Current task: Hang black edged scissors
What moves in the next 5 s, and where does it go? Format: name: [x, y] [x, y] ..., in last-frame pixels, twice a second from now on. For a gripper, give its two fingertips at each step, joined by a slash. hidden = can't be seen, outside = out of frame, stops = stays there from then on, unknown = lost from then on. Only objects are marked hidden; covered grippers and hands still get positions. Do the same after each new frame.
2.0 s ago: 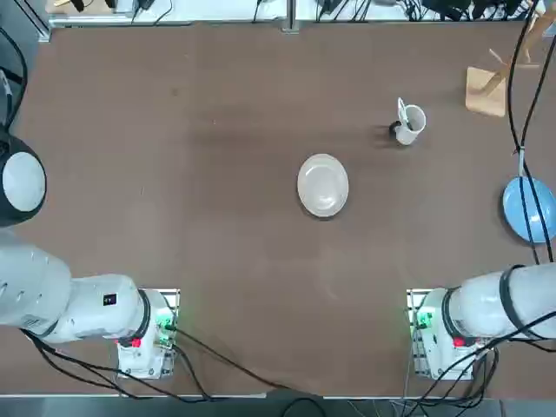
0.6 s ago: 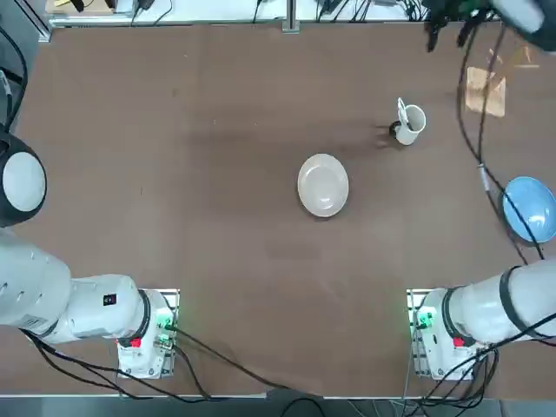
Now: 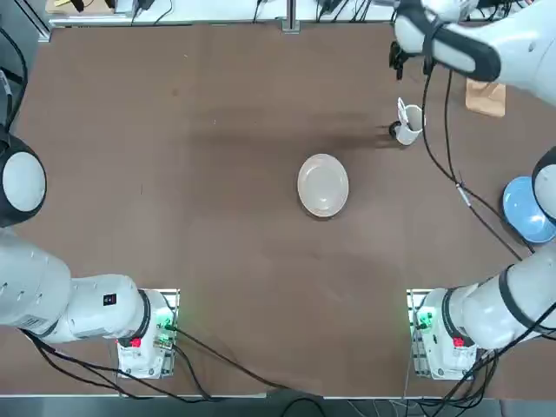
scissors with white handles and black blades: [404, 117] [404, 117] [404, 117] [404, 117] [404, 117] [404, 117] [409, 109] [420, 92] [430, 75] [444, 68] [460, 63]
right gripper: [399, 79]/[427, 74] [390, 99]/[417, 94] [389, 107]/[415, 103] [391, 109]/[413, 106] [394, 109]/[409, 107] [397, 109]/[406, 108] [404, 101]/[410, 100] [415, 83]/[422, 83] [426, 66]/[435, 66] [442, 57]/[452, 57] [461, 51]/[470, 52]

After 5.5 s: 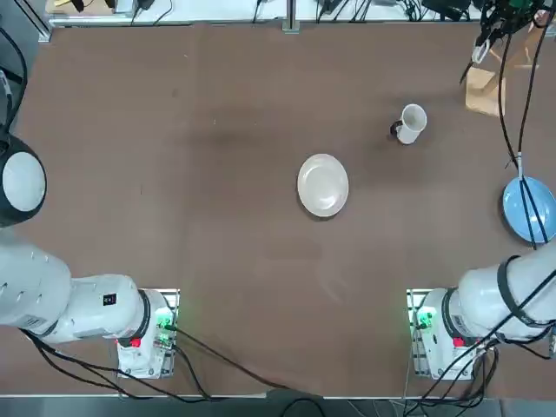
scissors with white handles and black blades: [476, 58] [481, 55] [493, 38] [498, 26] [498, 20] [505, 23] [512, 27] [519, 30] [522, 38] stops
right gripper: [480, 45]/[488, 46] [485, 41]/[494, 41] [498, 22]/[508, 23] [506, 12]/[515, 14] [506, 6]/[516, 9] [514, 9]/[524, 12] [522, 12]/[531, 16] [529, 14]/[539, 18] [532, 19]/[541, 23] [525, 15]/[543, 32] [523, 10]/[540, 28]

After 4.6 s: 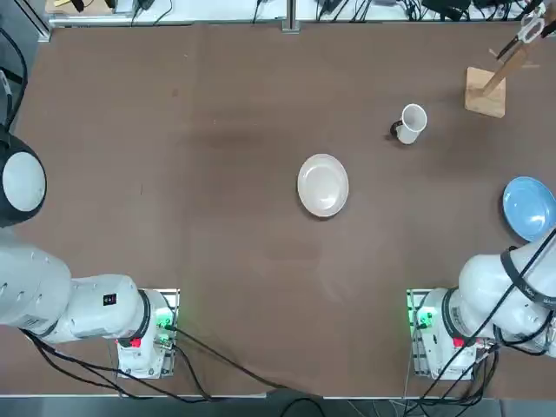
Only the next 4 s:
right gripper: [523, 14]/[543, 35] [525, 7]/[539, 23] [528, 3]/[538, 14] outside outside outside [466, 40]/[500, 40] [472, 51]/[506, 51] [476, 49]/[510, 48]

